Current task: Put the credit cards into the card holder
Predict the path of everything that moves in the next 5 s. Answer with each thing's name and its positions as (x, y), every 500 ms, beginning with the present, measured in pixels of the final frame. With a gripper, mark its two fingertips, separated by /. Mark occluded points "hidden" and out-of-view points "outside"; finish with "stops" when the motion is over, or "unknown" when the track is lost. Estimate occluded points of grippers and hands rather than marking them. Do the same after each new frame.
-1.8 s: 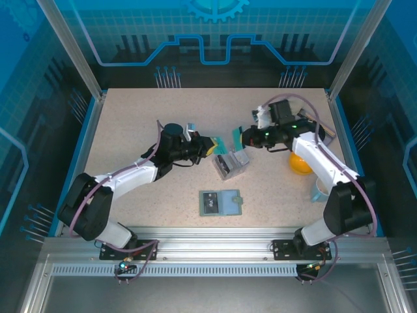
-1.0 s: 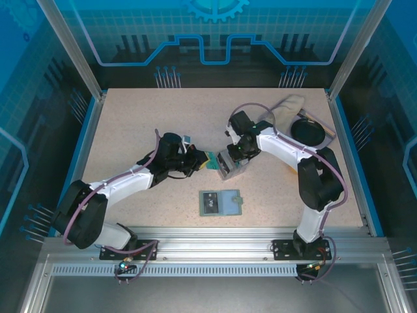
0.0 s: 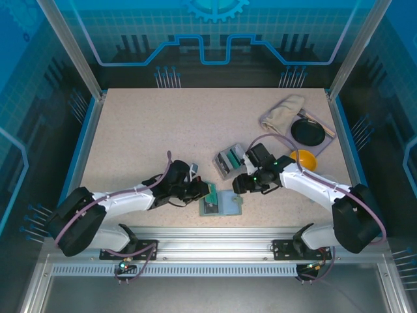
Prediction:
teal credit card: (210, 193) (213, 196) (217, 198) (221, 199) (219, 201) (224, 200) (223, 201) (221, 202) (222, 202) (224, 203) (225, 203)
robot's left gripper: (210, 192)/(210, 192) (214, 194)/(214, 194) (218, 197)/(218, 197) (221, 198)/(221, 198) (218, 201)/(218, 201) (224, 198)/(225, 198) (220, 202)/(223, 199) (216, 202)/(218, 201) (220, 203)/(221, 202) (223, 202)/(224, 202) (221, 204)/(225, 202)
robot's right gripper: (236, 189)/(248, 188) (232, 201)/(245, 198) (236, 199)/(242, 199) (237, 199)/(242, 199) (237, 199)/(242, 199) (235, 199)/(243, 199) (237, 197)/(245, 197) (241, 197)/(245, 197) stops

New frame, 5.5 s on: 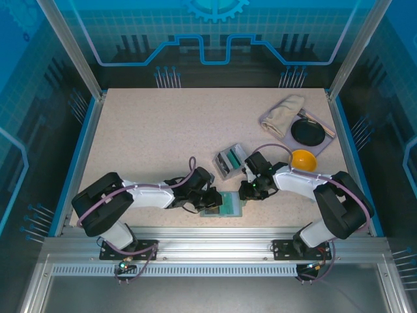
teal credit card: (233, 158) (233, 158) (233, 158) (233, 158) (233, 159) (234, 159) (233, 161) (232, 169) (231, 183) (238, 198) (241, 200)
robot's left gripper: (220, 204)/(222, 204) (225, 203)/(226, 202) (220, 202)/(227, 200) (202, 187)/(212, 182) (203, 180)/(213, 174) (203, 180)/(213, 174) (200, 182)/(211, 175) (195, 188)/(206, 182) (195, 189)/(206, 181) (195, 198)/(206, 191) (195, 201)/(207, 195)
robot's right gripper: (241, 198)/(245, 198) (242, 198)/(245, 198) (240, 196)/(246, 196) (241, 161)/(247, 160) (233, 156)/(238, 154) (234, 157)/(236, 157) (234, 152)/(234, 152) (238, 165)/(238, 165) (235, 180)/(235, 180) (241, 196)/(241, 196) (242, 196)/(242, 196)

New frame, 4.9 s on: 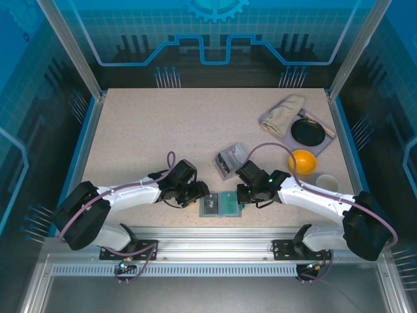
teal credit card: (241, 200) (242, 200) (240, 200) (240, 200) (239, 200) (238, 198) (231, 195) (231, 196) (231, 198) (230, 199) (227, 200)
robot's left gripper: (195, 200)/(206, 195) (196, 203)/(206, 198) (196, 204)/(205, 199) (197, 204)/(204, 201) (197, 204)/(204, 200) (197, 204)/(204, 201) (201, 203)/(206, 200) (206, 202)/(210, 199) stops
robot's right gripper: (243, 196)/(243, 196) (243, 197)/(243, 197) (242, 198)/(242, 198) (241, 198)/(241, 198) (241, 197)/(241, 197) (239, 196)/(239, 196) (233, 194)/(233, 194) (235, 194)/(235, 194) (237, 196)/(237, 196) (235, 197)/(235, 197) (232, 197)/(232, 197)

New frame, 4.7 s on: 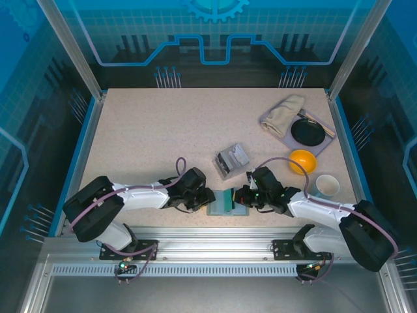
teal credit card: (229, 200) (226, 200) (223, 200) (220, 201) stops
robot's left gripper: (206, 204)/(213, 200) (206, 204)/(212, 201) (207, 204)/(212, 201) (207, 204)/(212, 201) (207, 204)/(212, 201) (202, 201)/(210, 197) (204, 182)/(213, 176) (205, 178)/(214, 172) (209, 168)/(217, 163) stops
robot's right gripper: (235, 198)/(235, 198) (232, 198)/(232, 198) (228, 199)/(228, 199) (223, 201)/(224, 201) (222, 201)/(226, 203) (238, 170)/(249, 172) (236, 149)/(249, 150) (230, 155)/(241, 157) (234, 157)/(246, 156) stops

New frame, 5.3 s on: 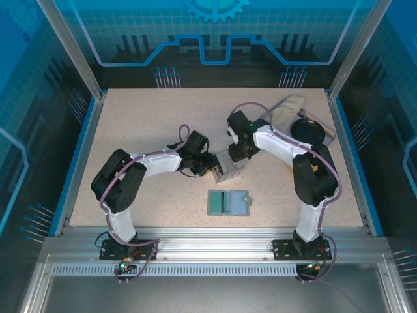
robot's right gripper: (236, 157)/(246, 153) (237, 156)/(246, 152) (237, 155)/(243, 152) (238, 154)/(243, 152) (236, 155)/(244, 151) (235, 157)/(242, 153) (237, 155)/(243, 152) (237, 154)/(241, 152) (238, 153)/(241, 151) (238, 152)/(238, 152) (237, 150)/(237, 150)

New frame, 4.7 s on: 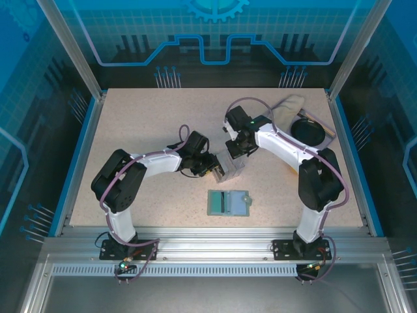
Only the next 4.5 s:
robot's right gripper: (236, 152)/(236, 152) (237, 150)/(238, 150) (236, 154)/(237, 153) (230, 158)/(236, 157) (227, 161)/(234, 160) (227, 161)/(232, 160) (226, 161)/(231, 160) (228, 160)/(230, 159) stops

